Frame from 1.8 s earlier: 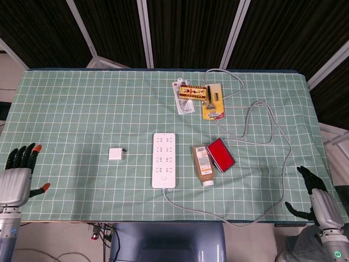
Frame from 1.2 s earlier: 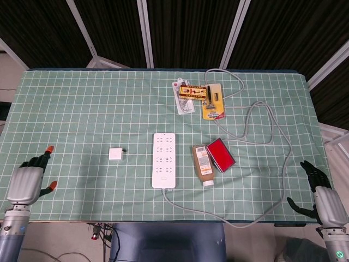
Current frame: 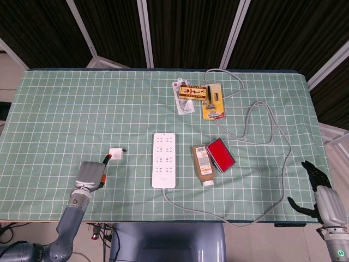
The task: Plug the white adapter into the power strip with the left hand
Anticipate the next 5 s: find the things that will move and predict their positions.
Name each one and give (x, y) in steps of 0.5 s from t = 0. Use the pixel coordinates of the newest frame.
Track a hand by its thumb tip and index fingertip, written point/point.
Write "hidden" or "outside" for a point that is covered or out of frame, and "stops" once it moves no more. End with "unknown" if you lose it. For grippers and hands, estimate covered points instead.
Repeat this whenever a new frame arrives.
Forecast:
white adapter: (116, 154) (116, 154) (116, 155) (116, 157) (116, 160) (116, 160) (116, 160) (120, 159) (126, 158) (129, 157) (129, 157)
left hand: (105, 175)/(110, 155) (107, 174)/(113, 155) (108, 176)/(114, 158) (110, 180)/(115, 162) (109, 180)/(114, 162) (103, 177)/(107, 157) (99, 178)/(104, 158) (107, 177)/(112, 158) (115, 174)/(121, 155) (119, 172)/(123, 152) (113, 167)/(115, 142)

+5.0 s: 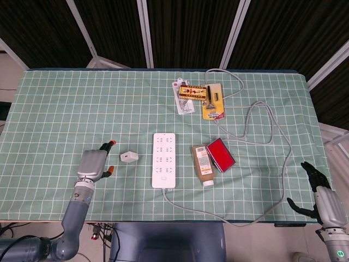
white adapter: (129, 157) (129, 157) (129, 157) (129, 157) (130, 158) (130, 155) (132, 144) (143, 139) hidden hidden hidden
left hand: (113, 167)/(115, 142) (121, 166)/(123, 145) (126, 164)/(129, 148) (127, 163)/(130, 149) (127, 163)/(129, 151) (127, 160)/(129, 148) (128, 150)/(132, 138) (140, 144)/(145, 131) (152, 145)/(157, 134) (157, 147)/(161, 137) (158, 149)/(163, 138)

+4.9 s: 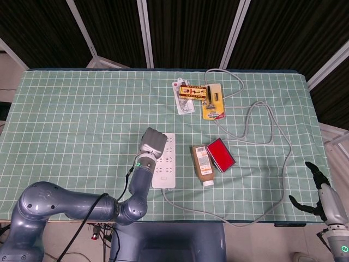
left hand: (158, 149)/(162, 138) (159, 150)/(163, 139) (159, 150)/(163, 139) (160, 151)/(164, 140) (160, 152)/(165, 141) (159, 153)/(165, 132) (166, 151)/(167, 141) (181, 149)/(171, 147) (181, 152)/(170, 150) stops

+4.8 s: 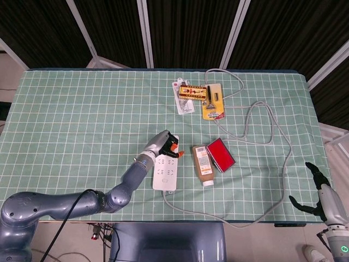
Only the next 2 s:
left hand: (183, 152)/(172, 150) (183, 154)/(172, 151) (174, 147)/(171, 135) (129, 160)/(130, 134) (71, 186)/(69, 146)

